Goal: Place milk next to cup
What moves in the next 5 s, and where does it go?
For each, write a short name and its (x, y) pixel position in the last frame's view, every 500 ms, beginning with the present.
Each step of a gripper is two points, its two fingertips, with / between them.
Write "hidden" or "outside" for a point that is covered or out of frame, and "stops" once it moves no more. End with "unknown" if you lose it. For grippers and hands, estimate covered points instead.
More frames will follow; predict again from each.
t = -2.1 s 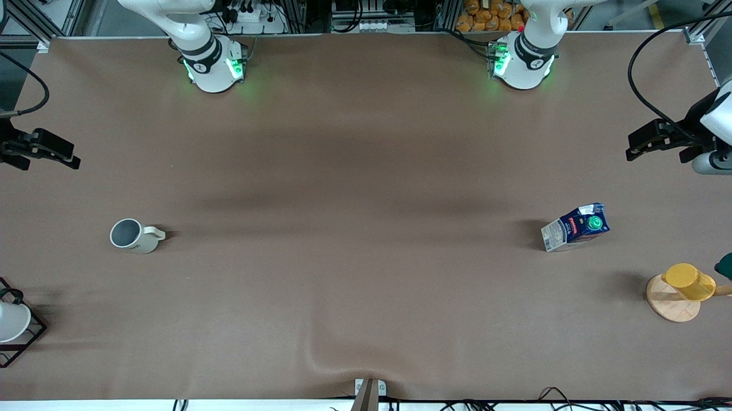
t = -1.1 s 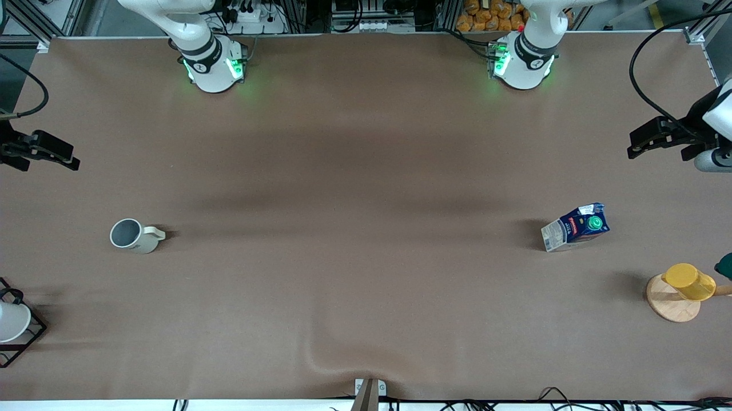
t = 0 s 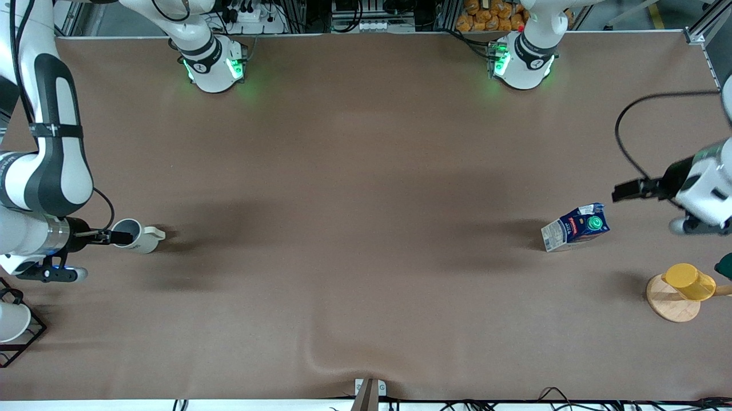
grey mug: (136, 236) (136, 236) (136, 236) (136, 237) (137, 240) (125, 254) (159, 270) (244, 266) (328, 247) (359, 235) (361, 227)
blue and white milk carton: (574, 227) (574, 227) (574, 227) (574, 227) (575, 227) (584, 228) (603, 214) (600, 205) (590, 202) (575, 200) (560, 197)
robot's left gripper: (615, 199)/(657, 196) (595, 231)/(632, 226) (578, 226)/(613, 222) (573, 221)/(608, 218) (574, 223)/(607, 220) (587, 224)/(603, 222) (609, 212)/(625, 209) (609, 203)/(625, 199) (596, 199)/(613, 195) (590, 198)/(606, 194) (582, 198)/(598, 193)
robot's right gripper: (95, 237)/(129, 239) (85, 232)/(116, 225) (97, 235)/(125, 226) (104, 242)/(131, 235) (125, 242)/(130, 241) (115, 256)/(116, 256) (145, 277)/(146, 276) (230, 268)/(231, 268) (318, 244)/(320, 244) (352, 231)/(353, 232) (351, 214)/(352, 215)

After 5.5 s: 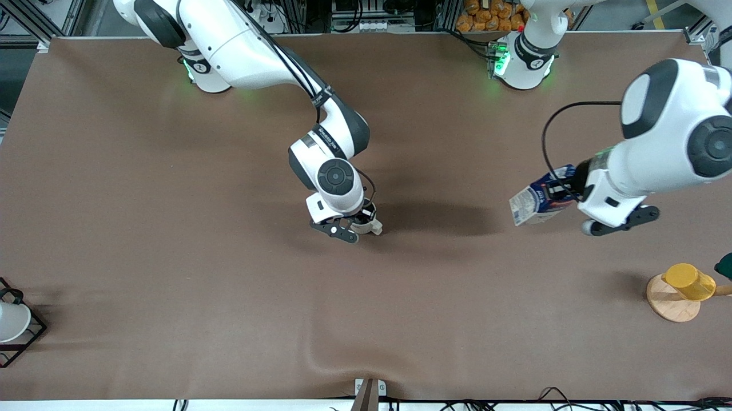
blue and white milk carton: (544, 195) (485, 176) (427, 156) (378, 167) (369, 172) (362, 179) (358, 183) stops
robot's left gripper: (547, 192)/(562, 188) (491, 172)/(505, 168) (427, 144)/(442, 141) (373, 152)/(387, 150) (363, 159)/(376, 158) (361, 167)/(374, 166) (356, 174)/(369, 172) (356, 175)/(370, 174) (347, 176)/(378, 173) (358, 176)/(393, 170) (436, 190)/(476, 179)
robot's right gripper: (346, 210)/(361, 216) (319, 228)/(351, 236) (226, 261)/(261, 263) (156, 251)/(191, 248) (88, 205)/(126, 200) (57, 180)/(96, 180) (36, 168)/(82, 164) stops

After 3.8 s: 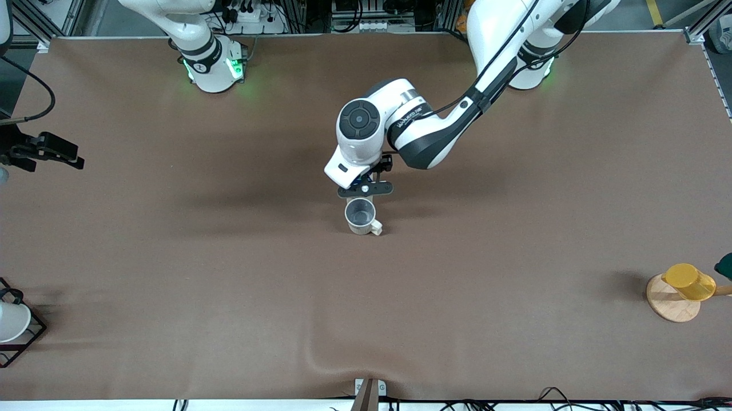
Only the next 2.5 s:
robot's left gripper: (349, 175)/(376, 172) (346, 176)/(379, 172) (403, 187)/(441, 176) (492, 189)/(535, 178) (567, 155)/(614, 149) (595, 117)/(647, 120)

